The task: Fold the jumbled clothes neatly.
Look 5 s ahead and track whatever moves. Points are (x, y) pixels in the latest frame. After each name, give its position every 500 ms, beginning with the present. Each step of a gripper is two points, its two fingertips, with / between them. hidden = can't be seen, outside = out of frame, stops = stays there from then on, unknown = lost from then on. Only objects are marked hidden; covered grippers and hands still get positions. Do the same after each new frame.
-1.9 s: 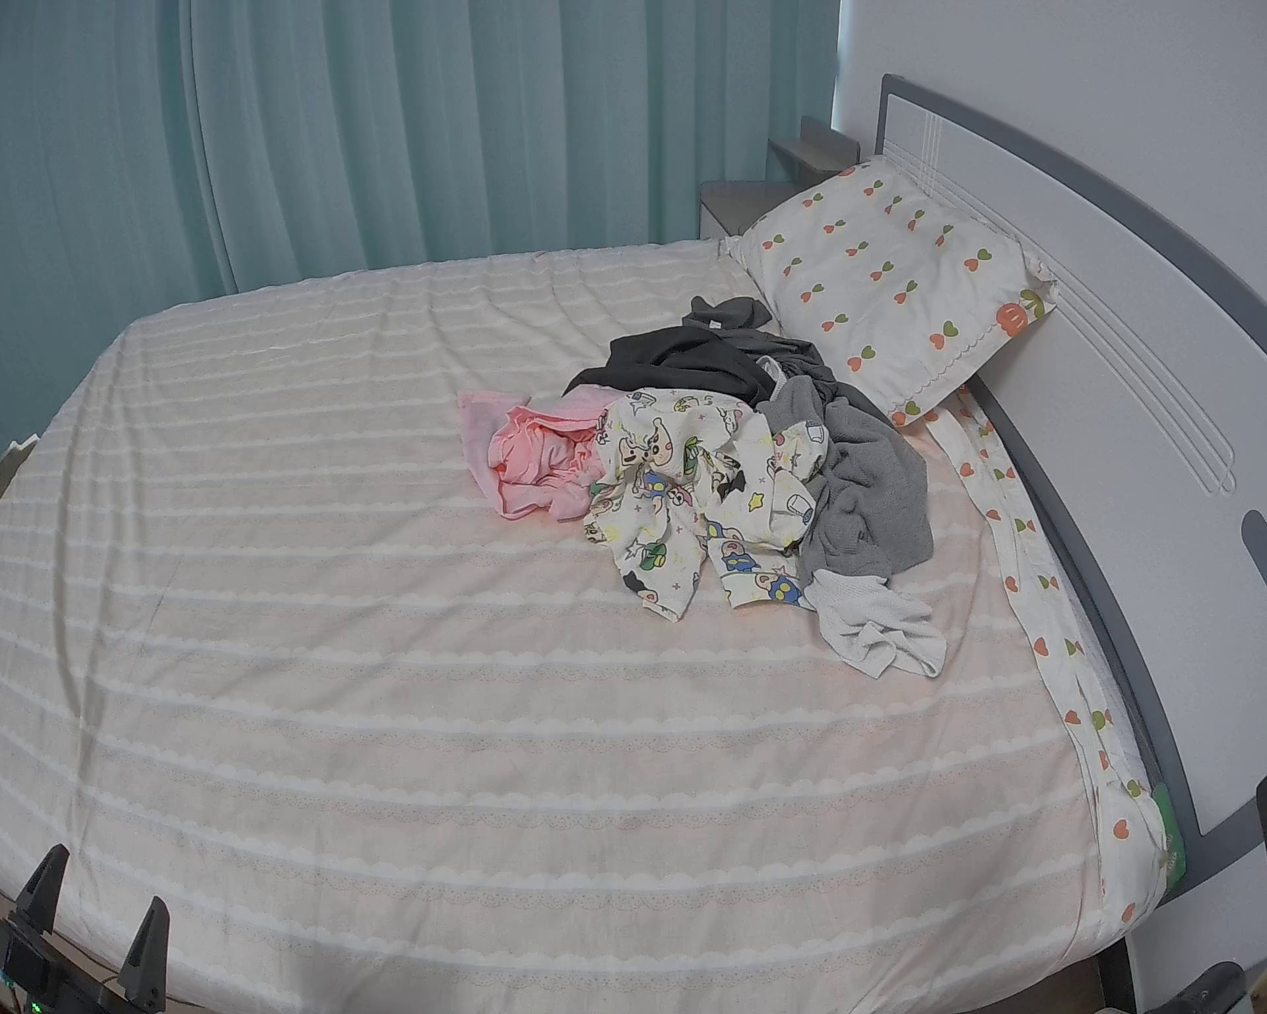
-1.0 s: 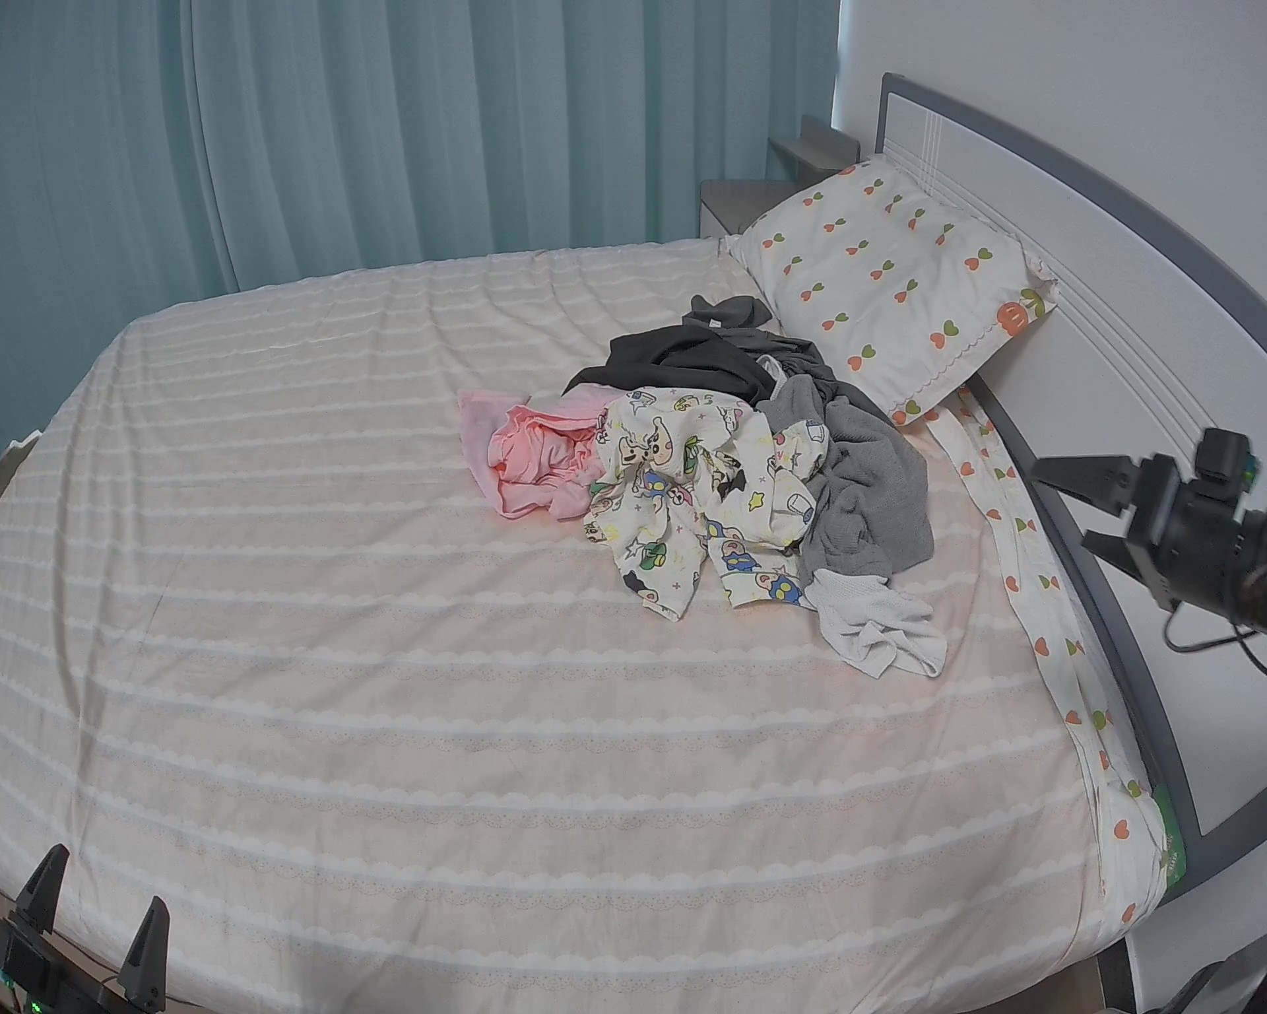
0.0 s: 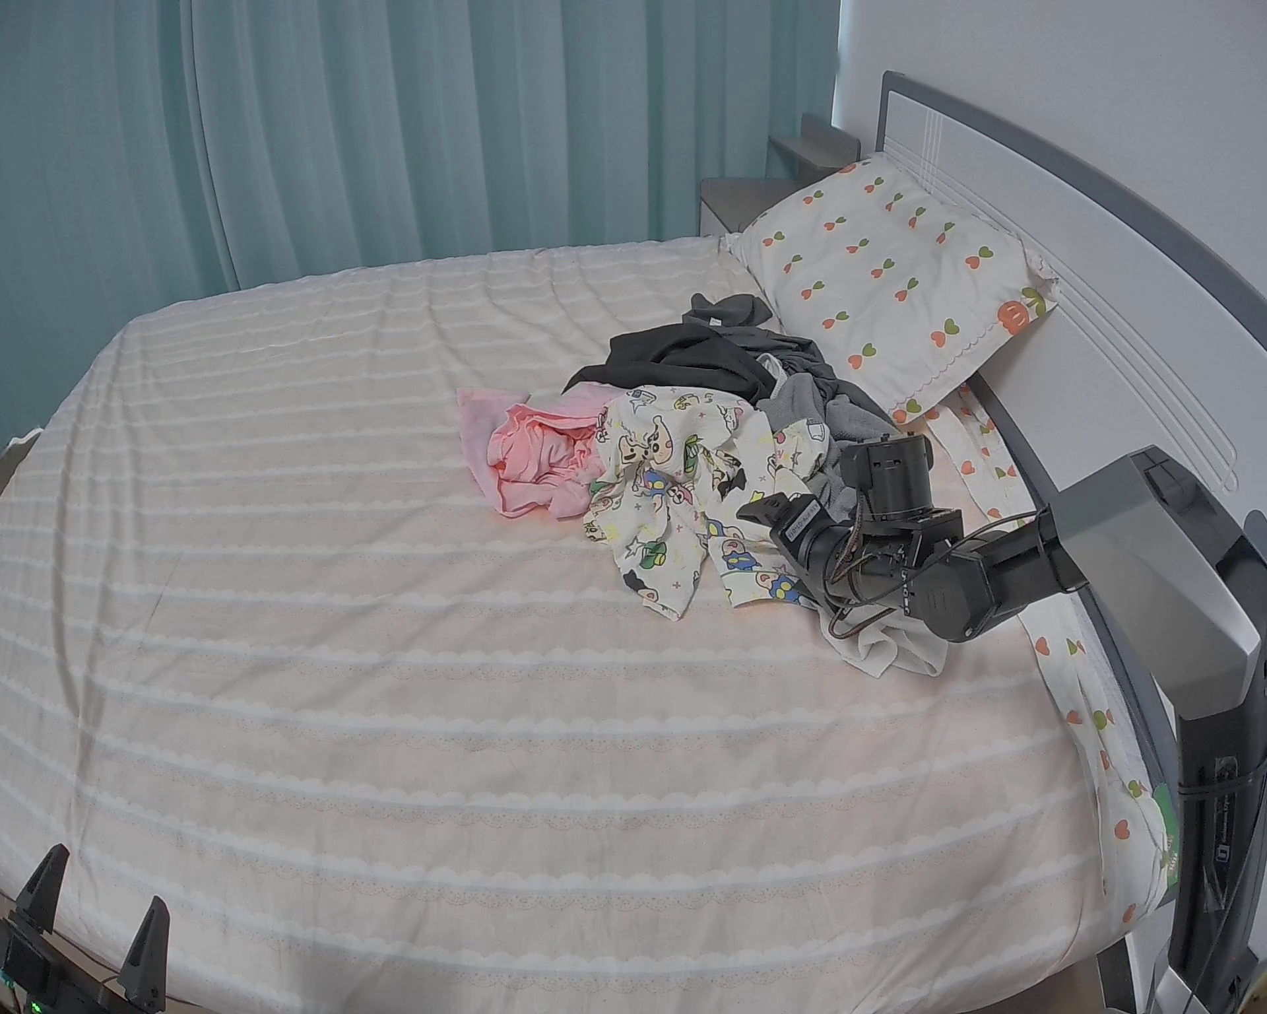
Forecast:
robot's right gripper: (743, 517)/(795, 586) (728, 519)/(778, 584) (731, 549)/(783, 611) (715, 557)/(768, 621) (737, 529)/(785, 592) (748, 598)/(752, 602) (750, 581)/(753, 585) (740, 636)/(745, 640) (705, 541)/(768, 595) (730, 541)/(794, 590) (729, 618)/(794, 658)

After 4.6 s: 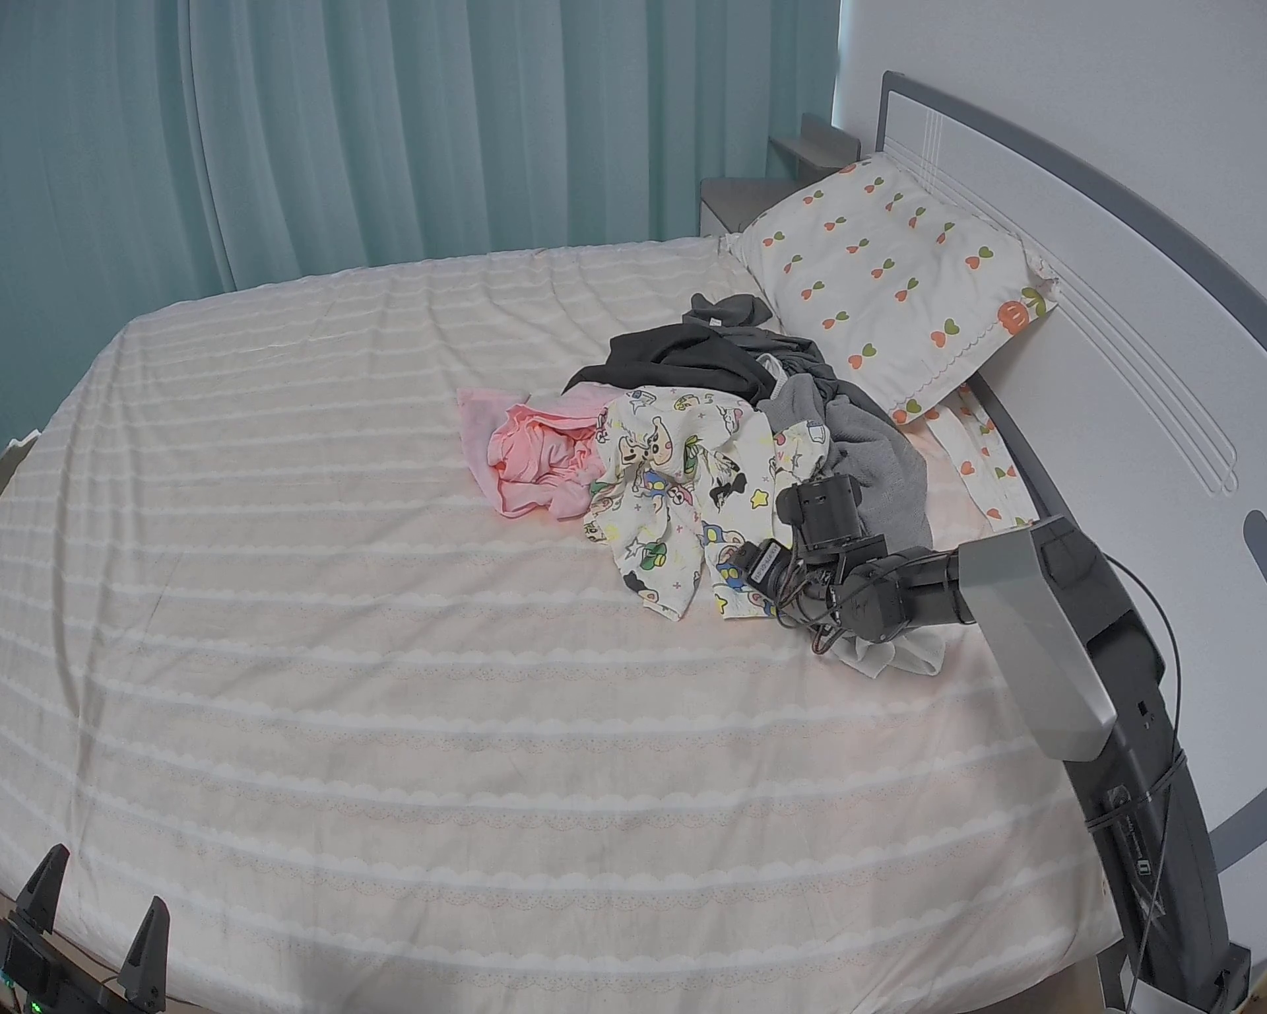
white cartoon-print pajama shirt: (701, 495) (701, 498) (701, 501) (699, 501) (697, 495) (695, 492) (700, 499) (709, 527) (730, 595) (742, 652) (747, 659)
robot's right gripper: (740, 572)/(804, 617) (727, 620)/(792, 659) (724, 612)/(792, 649) (716, 611)/(771, 626) (743, 588)/(747, 589) (741, 554)/(745, 555) (753, 612)/(757, 613) (770, 700)/(775, 700) (789, 832)/(794, 830) (839, 891)/(844, 888) (837, 744)/(841, 740)

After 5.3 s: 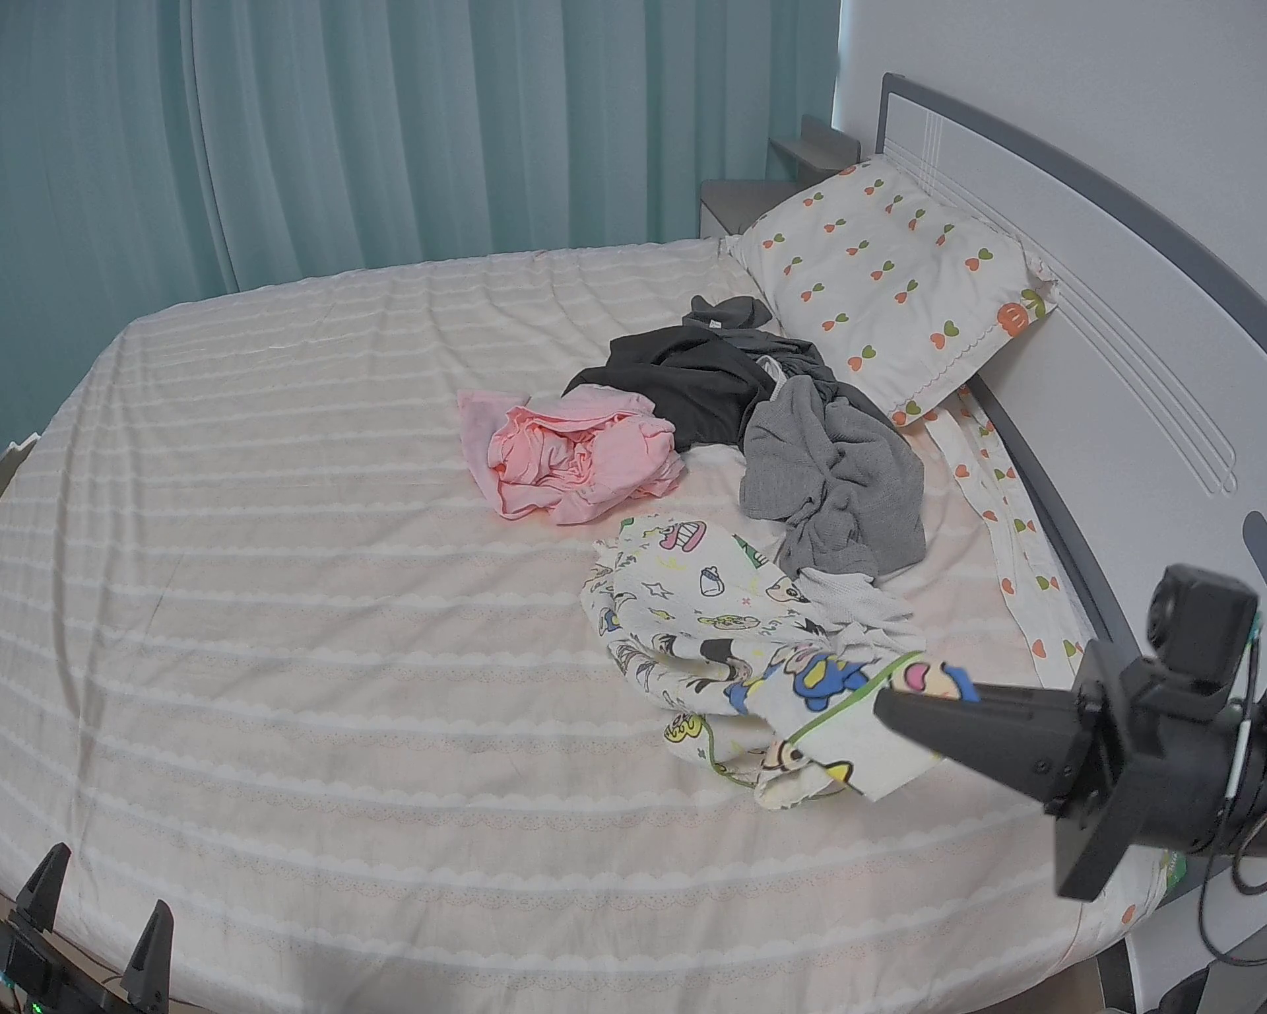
white cartoon-print pajama shirt: (756, 663) (784, 643) (811, 622) (830, 599) (811, 561) (792, 524) (779, 504) (776, 500) (795, 521) (839, 572) (763, 533)
robot's left gripper: (68, 849)/(161, 903) (61, 762)/(139, 870) (301, 779)/(373, 898) (519, 851)/(565, 964) (580, 841)/(670, 929) (593, 832)/(699, 897) (609, 794)/(718, 845) (609, 753)/(715, 789) (632, 741)/(637, 742) (515, 651)/(520, 651) (334, 324)/(339, 322)
robot's right gripper: (882, 705)/(885, 699) (1002, 612)/(1000, 607) (1040, 467)/(1035, 466) (965, 185)/(962, 193) (844, 96)/(844, 105) (833, 102)/(834, 110) (822, 100)/(823, 108) (819, 87)/(820, 96) (862, 105)/(863, 113) (1007, 210)/(1007, 216) (1108, 290)/(1107, 295)

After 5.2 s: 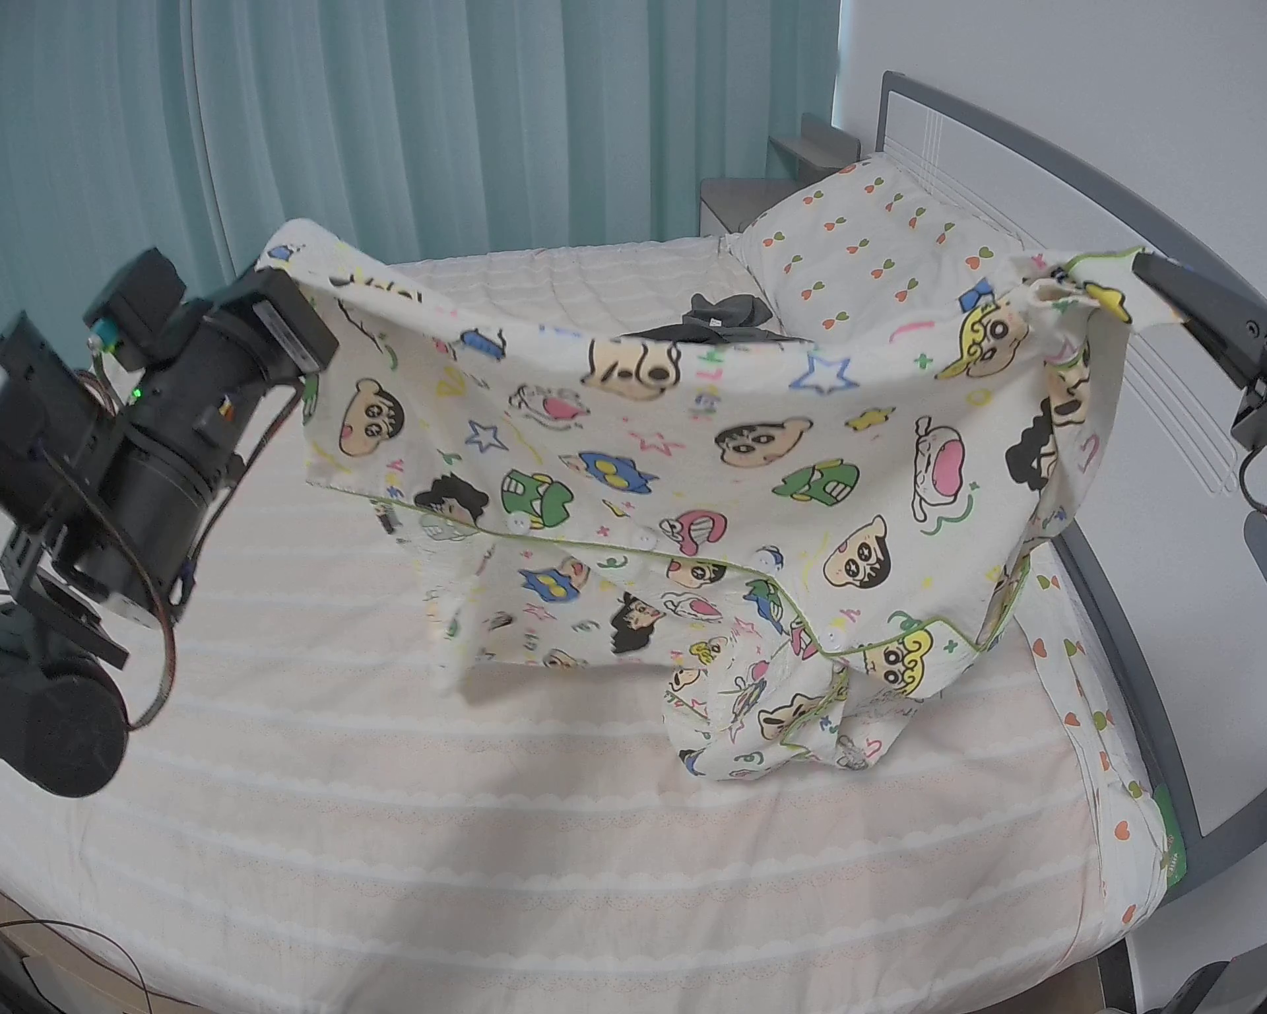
white cartoon-print pajama shirt: (723, 503) (683, 503) (669, 511) (676, 507) (671, 517) (665, 527) (658, 534) (645, 532) (631, 529) (622, 522) (631, 496)
robot's left gripper: (297, 228)/(302, 226) (235, 248)/(239, 246) (222, 250)/(226, 248) (217, 270)/(221, 268) (220, 323)/(225, 321) (217, 326)/(222, 324) (183, 322)/(187, 320) (161, 318)/(165, 316) (149, 313)/(153, 311) (143, 310)/(147, 308) (131, 320)/(134, 318)
robot's right gripper: (1142, 252)/(1141, 256) (1158, 276)/(1157, 281) (1160, 285)/(1159, 289) (1156, 287)/(1155, 291) (1150, 282)/(1149, 286) (1147, 284)/(1145, 289) (1141, 282)/(1140, 287) (1124, 280)/(1123, 284) (1104, 270)/(1103, 275) (1099, 263)/(1098, 267) (1116, 261)/(1114, 266)

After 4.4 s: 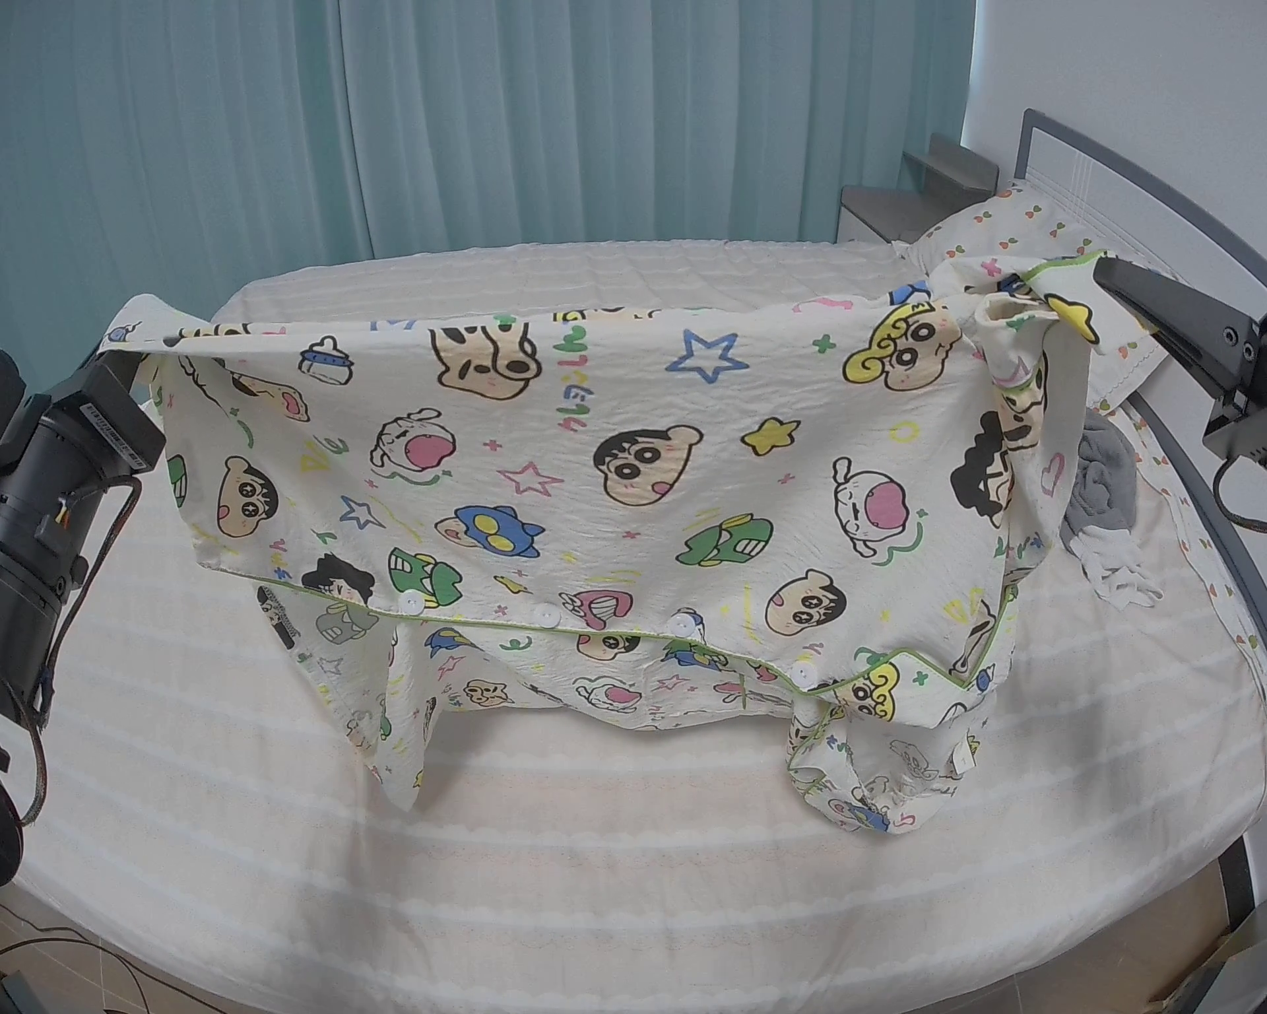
white cartoon-print pajama shirt: (620, 527) (629, 501) (638, 476) (644, 464) (639, 509) (641, 536) (648, 551) (646, 618) (645, 689) (645, 720) (645, 725)
robot's left gripper: (144, 311)/(148, 309) (136, 320)/(140, 318) (99, 300)/(103, 298) (49, 289)/(52, 287) (57, 327)/(60, 325) (111, 354)/(115, 353) (235, 364)/(239, 363) (346, 385)/(350, 384) (412, 453)/(415, 453) (350, 459)/(428, 446) (326, 506)/(400, 484)
robot's right gripper: (1100, 262)/(1099, 267) (1106, 266)/(1105, 270) (1170, 228)/(1168, 233) (1266, 183)/(1262, 187) (1248, 202)/(1245, 206) (1140, 257)/(1140, 260) (1088, 312)/(1090, 315) (1000, 366)/(1003, 368) (907, 461)/(909, 462) (854, 436)/(912, 465) (910, 494)/(961, 532)

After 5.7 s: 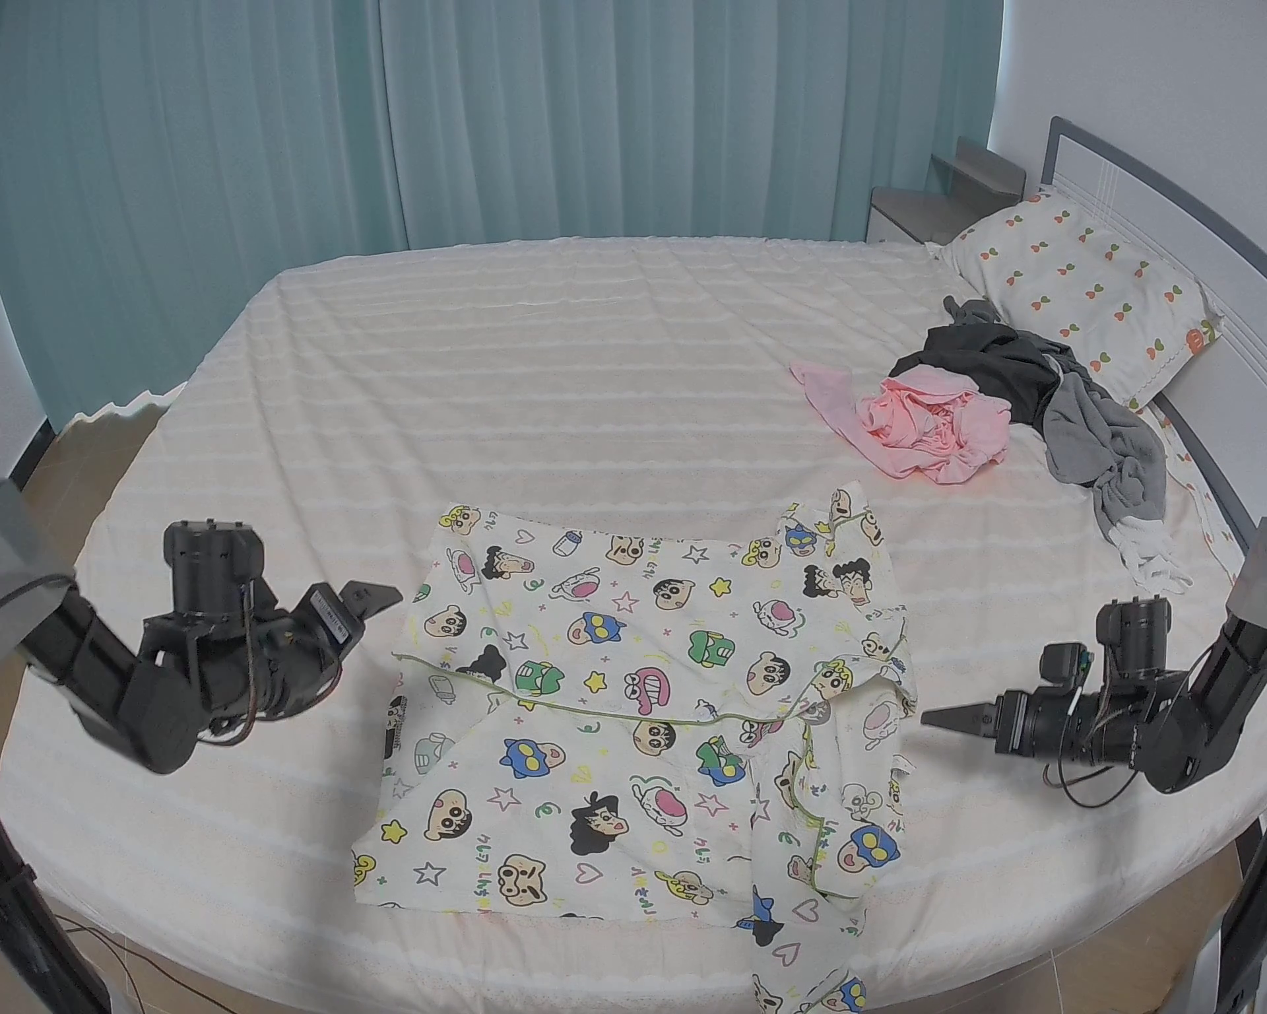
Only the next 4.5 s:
white cartoon-print pajama shirt: (645, 725) (645, 725) (645, 725) (659, 727) (669, 729) (679, 730) stops
robot's left gripper: (342, 672)/(397, 603) (346, 705)/(384, 620) (336, 702)/(373, 617) (336, 704)/(374, 620) (336, 703)/(375, 620) (337, 709)/(377, 627) (341, 720)/(385, 642) (351, 759)/(403, 692) (360, 779)/(412, 714) (368, 782)/(419, 718)
robot's right gripper: (924, 720)/(972, 731) (876, 766)/(924, 766) (882, 767)/(884, 767) (931, 751)/(933, 751) (965, 750)/(967, 750) (1007, 722)/(1010, 722) (1023, 711)/(1026, 711) (1023, 702)/(1052, 702) (1003, 693)/(1046, 701) (982, 685)/(1013, 703)

